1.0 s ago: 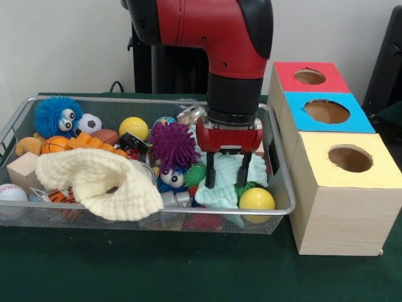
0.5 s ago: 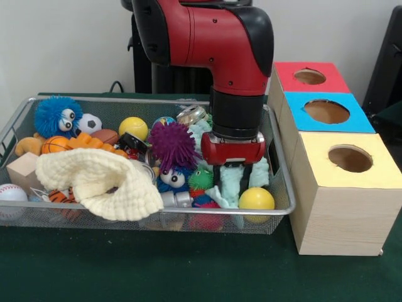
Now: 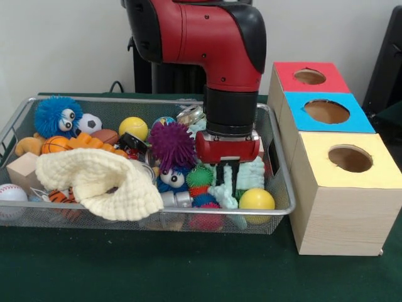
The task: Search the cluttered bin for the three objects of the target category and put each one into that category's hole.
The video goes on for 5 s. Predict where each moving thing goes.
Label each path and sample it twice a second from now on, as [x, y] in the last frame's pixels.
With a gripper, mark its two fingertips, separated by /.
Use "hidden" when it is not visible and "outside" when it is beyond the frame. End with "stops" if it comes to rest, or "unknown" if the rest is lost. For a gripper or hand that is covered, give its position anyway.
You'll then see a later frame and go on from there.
mint green cloth: [226, 172] [206, 164] [146, 122] [104, 115] [103, 132] stops
green spiky ball: [236, 187] [222, 167] [158, 130] [120, 124] [119, 144] [118, 148] stops
purple spiky ball: [173, 145] [166, 144] [148, 146] stops
multicoloured spiky caterpillar toy: [203, 198] [203, 191] [209, 189] stops
gripper: [224, 197]/[224, 197] [196, 156]/[196, 156] [136, 111]/[136, 111] [95, 112]/[95, 112] [123, 111]/[98, 117] [174, 108]/[152, 115] [220, 105]/[201, 112] [213, 119]/[194, 124] [188, 122]/[167, 126] [162, 122]/[139, 125] [123, 122]/[96, 124]

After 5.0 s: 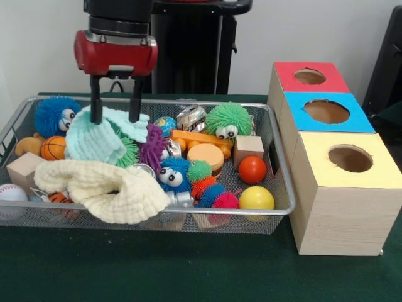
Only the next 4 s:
gripper: [127, 122]/[101, 124] [127, 114]/[100, 117] [181, 106]/[157, 111] [219, 102]/[199, 107] [229, 113]/[210, 117] [240, 114]/[221, 118] [252, 106]/[233, 109] [241, 110]/[223, 112] [229, 126]/[212, 127]

